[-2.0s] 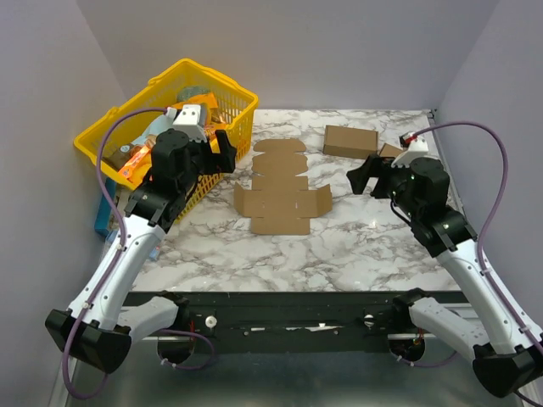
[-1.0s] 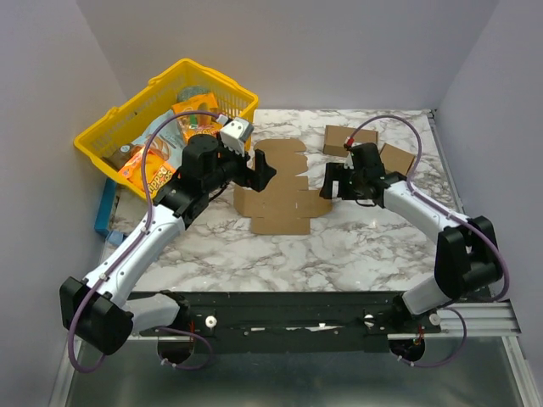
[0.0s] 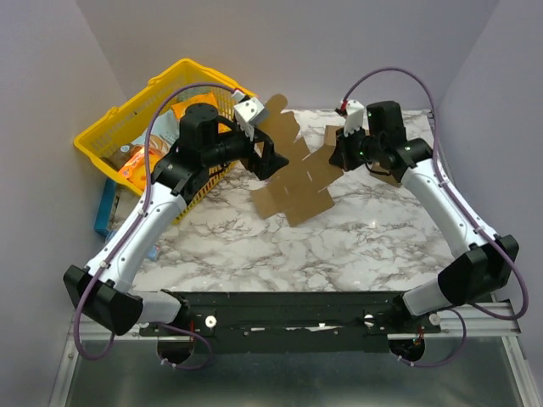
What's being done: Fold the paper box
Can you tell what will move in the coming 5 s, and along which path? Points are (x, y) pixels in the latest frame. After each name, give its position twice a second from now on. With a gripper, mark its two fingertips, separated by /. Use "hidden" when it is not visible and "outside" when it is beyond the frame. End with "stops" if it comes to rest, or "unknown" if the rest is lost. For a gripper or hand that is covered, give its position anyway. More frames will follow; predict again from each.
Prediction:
brown cardboard box blank: (291, 165) (298, 176) (301, 187) (301, 196) (305, 205) (296, 204) (284, 200) (282, 194) (285, 190) (301, 193) (307, 208)
robot's left gripper: (271, 138)/(289, 160) (307, 108)/(317, 139) (335, 144)/(340, 174) (338, 152)/(341, 175) (341, 168)/(341, 173) (336, 178)/(336, 178) (296, 147)/(296, 147) (284, 136)/(284, 136) (283, 135)/(283, 135) (244, 141)/(267, 152) (268, 195)/(289, 206)
robot's right gripper: (330, 161)/(330, 161) (346, 160)/(346, 160) (345, 171)/(345, 171) (343, 177)/(343, 177) (344, 181)/(344, 181) (341, 191)/(355, 170) (347, 175)/(363, 160) (337, 187)/(344, 173) (335, 184)/(335, 184) (343, 181)/(343, 181) (345, 194)/(345, 194)

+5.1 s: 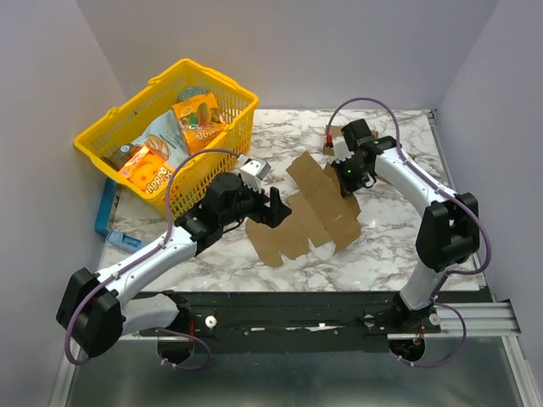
brown cardboard box blank: (308, 212) (310, 211) (304, 212) (296, 220) (288, 232) (295, 227) (305, 226) (304, 234) (304, 238) stops
robot's left gripper: (272, 199)/(291, 210) (278, 236)/(289, 242) (283, 242)/(290, 245) (290, 247)/(296, 250) (289, 245)/(301, 251) (273, 244)/(286, 250) (290, 246)/(298, 250) (293, 247)/(300, 251) (290, 245)/(303, 252) (267, 228)/(286, 234) (278, 218)/(294, 223)
robot's right gripper: (343, 195)/(343, 195) (343, 197)/(343, 197) (330, 197)/(330, 197) (313, 201)/(313, 201) (311, 209)/(311, 209) (318, 199)/(318, 199) (320, 191)/(320, 191) (320, 204)/(320, 204) (315, 210)/(315, 210) stops

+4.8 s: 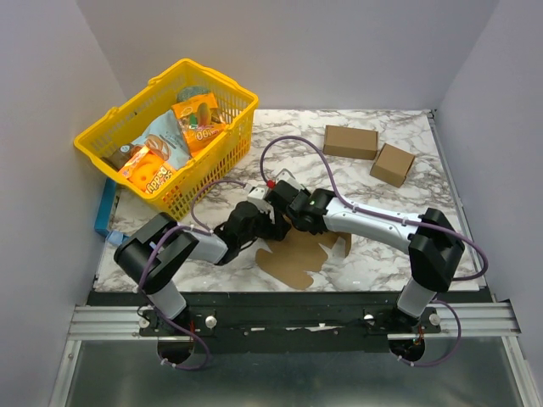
brown cardboard box blank: (302, 239) (300, 240) (287, 237) (287, 237) (292, 242) (297, 246) (295, 245) (289, 246) (292, 244) (295, 241) (298, 242)
robot's left gripper: (273, 220)/(290, 225) (271, 220)/(289, 226) (261, 219)/(281, 224) (262, 216)/(282, 221) (275, 217)/(282, 219) (289, 226)/(293, 228) (281, 223)/(297, 230) (265, 200)/(284, 212) (245, 197)/(268, 205) (241, 201)/(263, 210) (256, 194)/(274, 210)

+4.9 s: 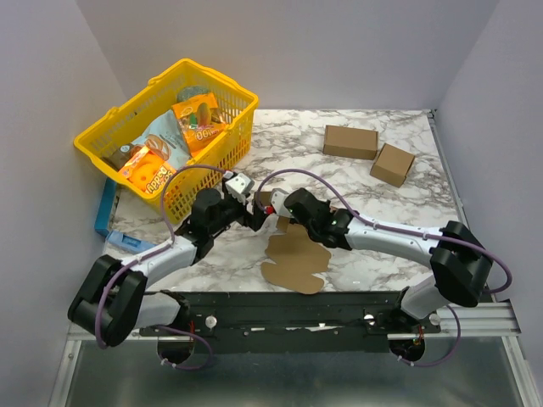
brown cardboard box blank: (298, 242) (298, 242) (298, 242) (299, 242) (299, 242) (300, 241) (301, 240) (304, 239) (307, 237) (311, 236) (323, 230)
robot's left gripper: (251, 194)/(271, 209) (260, 193)/(277, 208) (265, 195)/(273, 202) (268, 205)/(268, 205) (270, 208)/(270, 208) (268, 207)/(268, 207) (268, 206)/(268, 206) (268, 206)/(268, 206) (270, 206)/(270, 206) (270, 206)/(270, 206) (266, 200)/(278, 208)
robot's right gripper: (316, 202)/(316, 202) (316, 201)/(316, 201) (316, 200)/(316, 200) (310, 205)/(323, 186) (305, 194)/(332, 194) (318, 204)/(327, 224) (322, 185)/(325, 207) (318, 191)/(320, 197) (317, 203)/(319, 207) (321, 198)/(322, 201) (322, 197)/(322, 197)

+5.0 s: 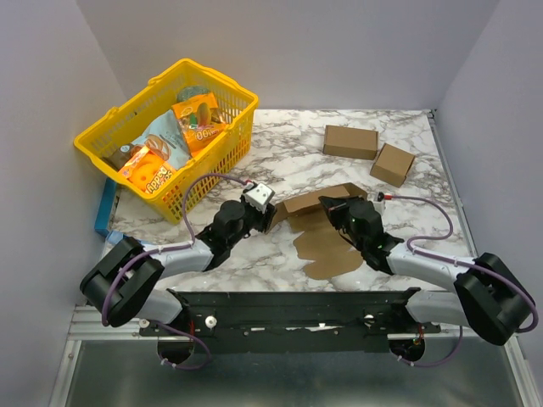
robot's left gripper: (266, 200)/(278, 208) (258, 190)/(280, 200) (282, 202)/(300, 204) (293, 208)/(310, 209) (305, 206)/(319, 207) (312, 206)/(318, 206) (296, 203)/(313, 205) (291, 225)/(303, 226) (296, 227)/(305, 227) (303, 221)/(309, 222) (308, 221)/(314, 224)

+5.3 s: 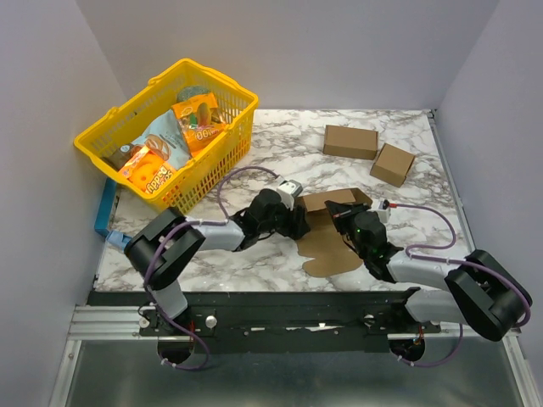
brown cardboard box blank: (331, 231) (328, 231) (326, 231) (329, 232) (336, 236) (338, 236) (338, 236) (341, 240) stops
robot's left gripper: (297, 221)/(310, 229) (268, 191)/(287, 203) (258, 186)/(279, 192) (265, 203)/(283, 211) (279, 210)/(296, 220) (289, 222)/(305, 233) (291, 219)/(308, 229) (300, 222)/(315, 234) (303, 228)/(318, 241) (305, 226)/(322, 238) (306, 223)/(324, 233)
robot's right gripper: (328, 202)/(328, 202) (328, 203)/(328, 203) (328, 203)/(328, 203) (328, 203)/(328, 203) (328, 203)/(328, 203) (328, 203)/(328, 203) (328, 203)/(328, 203) (334, 209)/(334, 209) (339, 213)/(339, 213) stops

